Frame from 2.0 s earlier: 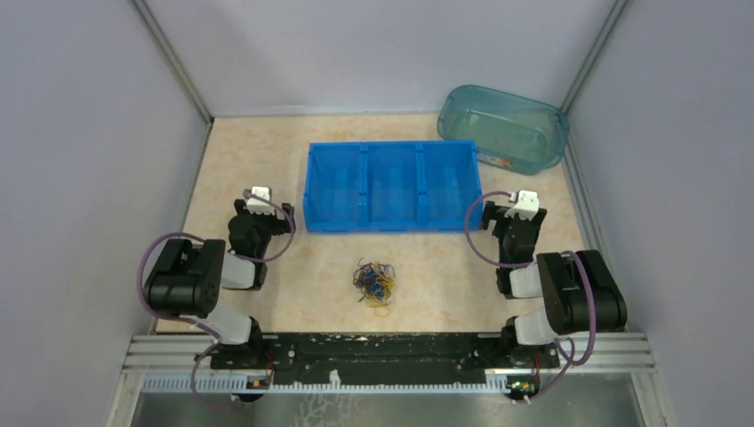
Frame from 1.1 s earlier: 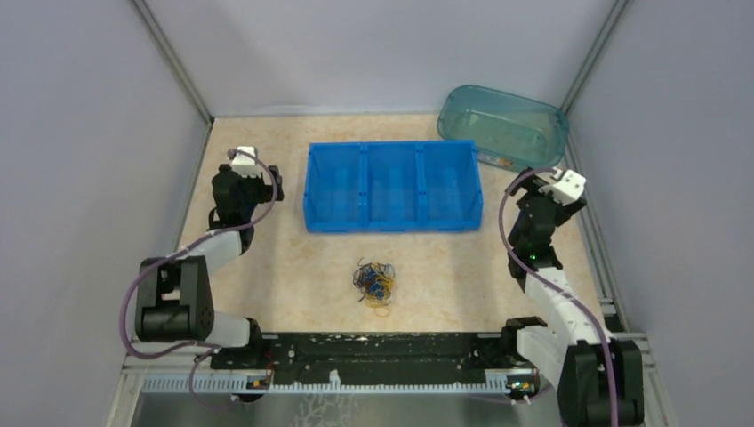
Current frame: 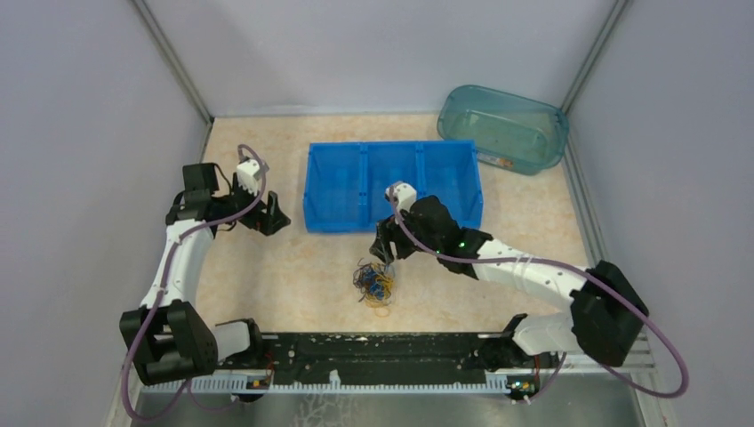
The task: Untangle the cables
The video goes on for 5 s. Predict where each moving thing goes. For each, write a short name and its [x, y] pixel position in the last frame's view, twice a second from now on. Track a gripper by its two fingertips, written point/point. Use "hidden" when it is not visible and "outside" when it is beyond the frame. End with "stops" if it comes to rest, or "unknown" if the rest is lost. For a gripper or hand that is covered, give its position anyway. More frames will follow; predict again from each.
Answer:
brown cable: [371, 278] [371, 278] [371, 278] [370, 274] [363, 268] [360, 264] [358, 261] [358, 259] [353, 253] [346, 241] [340, 233]
yellow cable: [379, 287] [379, 287] [379, 287] [379, 287] [375, 283] [372, 280] [371, 280] [371, 280] [368, 278] [356, 269] [350, 265]
tangled bundle of blue and yellow cables: [375, 283] [375, 283] [375, 283] [375, 283] [368, 280] [365, 277] [364, 276] [364, 276] [361, 275] [352, 267] [347, 262]
robot's left gripper: [267, 206]/[289, 220] [274, 213]/[294, 230] [276, 214]/[295, 231] [281, 216]/[299, 234] [323, 238]/[332, 260] [341, 230]/[349, 245] [349, 230]/[351, 234] [348, 224]/[348, 224] [342, 215]/[342, 215] [337, 197]/[337, 197] [333, 180]/[333, 180]
robot's right gripper: [371, 249]/[388, 238] [359, 260]/[370, 249] [362, 259]/[363, 257] [360, 244]/[360, 244] [352, 228]/[353, 228] [344, 218]/[345, 218] [341, 213]/[342, 212] [341, 217]/[349, 209] [358, 251]/[374, 226] [326, 246]/[340, 220] [320, 246]/[330, 227]

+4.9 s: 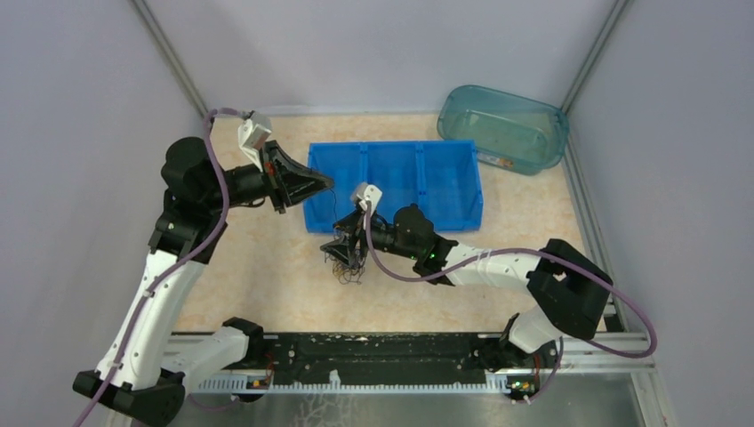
brown cable: [341, 234] [338, 225] [326, 207] [312, 186] [325, 192] [328, 205] [324, 227] [323, 231] [327, 212] [324, 215] [323, 227]
yellow cable: [350, 263] [352, 276] [362, 285] [373, 292] stops
tangled bundle of blue and yellow cables: [346, 261] [349, 271] [360, 278] [371, 284] stops
robot's left gripper: [333, 182]/[333, 182] [325, 160]/[325, 160] [302, 122]/[302, 122] [244, 56]/[244, 56] [278, 96]/[278, 96] [292, 111]/[292, 111] [290, 126]/[290, 126] [304, 142]/[304, 142] [284, 119]/[284, 119] [285, 118]/[285, 118] [316, 188]/[321, 199]
robot's right gripper: [320, 246]/[332, 226] [329, 260]/[339, 244] [350, 277]/[361, 263] [358, 276]/[372, 261] [357, 269]/[377, 243] [342, 255]/[357, 232] [342, 231]/[342, 231] [341, 236]/[353, 220] [359, 244]/[377, 222] [341, 239]/[345, 230] [343, 224]/[343, 223]

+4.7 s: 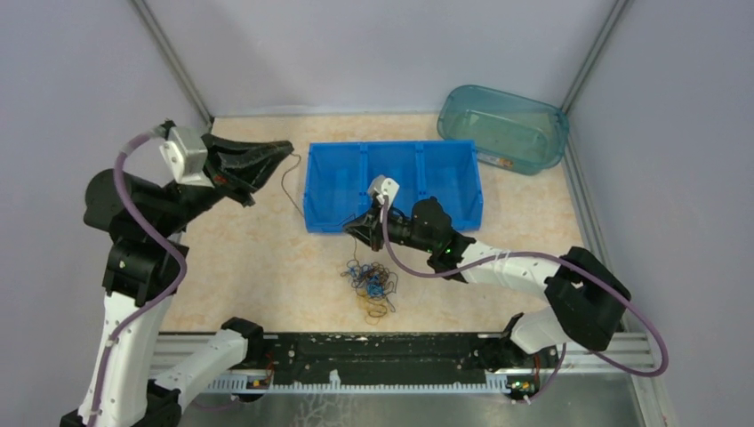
brown cable: [320, 222] [326, 231] [331, 240] [333, 239] [332, 230] [330, 222] [329, 220] [328, 211] [321, 189] [308, 162] [292, 143]
yellow cable: [375, 296] [367, 291] [359, 285] [350, 283] [345, 280] [347, 279] [347, 276] [347, 275] [353, 284] [360, 294] [363, 298]
tangled bundle of blue and yellow cables: [373, 290] [364, 286] [354, 282] [345, 281] [340, 277] [340, 275] [340, 273] [342, 270] [350, 277] [358, 287] [363, 290]
robot's left gripper: [291, 140]/[292, 142] [329, 225]/[334, 242] [334, 240]/[339, 261] [341, 242]/[343, 255] [342, 251]/[342, 251] [340, 232]/[340, 232] [340, 231]/[340, 231] [339, 222]/[339, 222] [333, 197]/[333, 197] [317, 151]/[317, 151] [283, 103]/[283, 103]
robot's right gripper: [342, 227]/[342, 227] [340, 227]/[341, 226] [334, 231]/[334, 230] [325, 233]/[325, 232] [326, 244]/[331, 222] [352, 265]/[358, 242] [324, 252]/[328, 237] [316, 241]/[321, 233] [338, 265]/[345, 256] [350, 276]/[358, 266] [362, 290]/[371, 280]

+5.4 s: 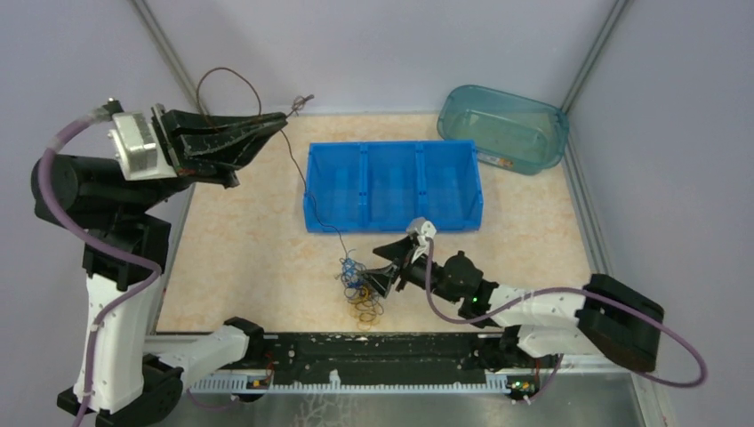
brown cable: [284, 139] [269, 130] [244, 118] [207, 99] [158, 81] [236, 93] [312, 107] [325, 141] [338, 175] [338, 189] [338, 199]
tangled bundle of blue and yellow cables: [362, 290] [364, 289] [366, 287] [370, 287] [377, 296] stops
robot's left gripper: [284, 114]/[284, 114] [301, 128]/[301, 128] [270, 105]/[270, 105] [180, 49]/[180, 49] outside [265, 62]/[265, 62] [312, 98]/[312, 98] [327, 128]/[327, 128] [338, 149]/[338, 149] [335, 166]/[343, 176] [322, 153]/[341, 181]
robot's right gripper: [357, 271]/[372, 250] [325, 248]/[337, 227] [329, 267]/[337, 255] [359, 286]/[367, 278] [373, 290]/[382, 283] [365, 273]/[379, 259] [377, 274]/[394, 261] [384, 274]/[403, 262] [392, 272]/[411, 260] [386, 259]/[407, 244] [384, 273]/[400, 259]

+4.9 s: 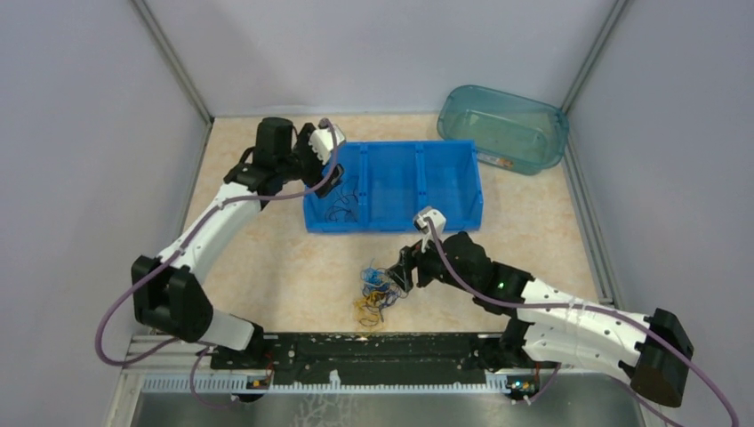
yellow cable: [372, 298] [372, 298] [372, 298] [372, 298] [372, 298] [371, 298] [371, 296] [371, 296] [371, 296] [370, 294] [369, 284]
robot's left gripper: [323, 154]/[342, 181] [328, 213]/[336, 246] [349, 246]/[350, 281] [361, 259]/[358, 294] [359, 263]/[354, 298] [357, 264]/[353, 298] [363, 264]/[362, 295] [362, 273]/[362, 291] [365, 275]/[365, 286] [364, 279]/[364, 279] [365, 253]/[365, 253]
robot's right gripper: [386, 270]/[403, 257] [377, 279]/[382, 274] [367, 262]/[367, 262] [375, 265]/[387, 250] [380, 290]/[388, 275] [367, 271]/[368, 270] [363, 266]/[363, 266] [369, 272]/[369, 272] [368, 272]/[368, 271] [367, 277]/[371, 264] [365, 269]/[374, 246]

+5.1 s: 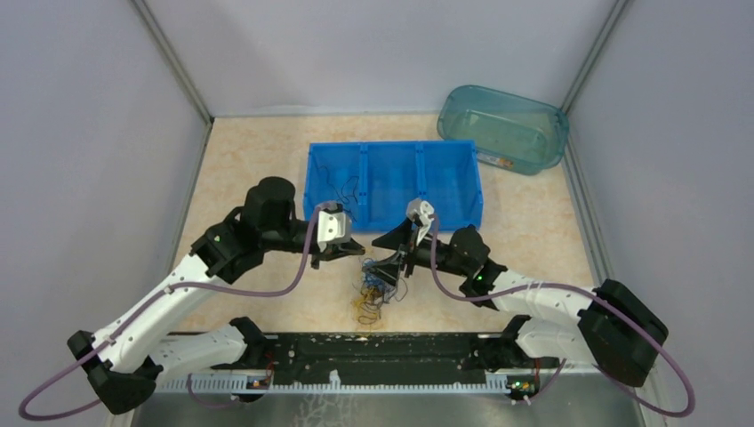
yellow cable: [369, 282] [372, 256] [365, 192] [349, 154] [318, 93] [366, 171] [374, 184] [383, 197] [402, 206] [436, 206] [459, 211]
tangled bundle of blue and yellow cables: [376, 293] [378, 291] [384, 280] [384, 285] stops
robot's left gripper: [365, 252]/[365, 252] [366, 232]/[366, 232] [360, 182]/[360, 182] [344, 126]/[344, 126] [305, 77]/[305, 77] [357, 171]/[357, 171] [363, 198]/[363, 198] [363, 202]/[363, 202] [359, 186]/[367, 233] [354, 193]/[363, 237] [355, 194]/[364, 237]
robot's right gripper: [362, 266]/[371, 242] [343, 261]/[350, 240] [348, 272]/[354, 258] [351, 281]/[357, 270] [355, 281]/[366, 264] [350, 226]/[370, 194] [353, 215]/[373, 185] [348, 213]/[356, 200] [399, 171]/[400, 171] [459, 173]/[461, 173] [460, 162]/[465, 162]

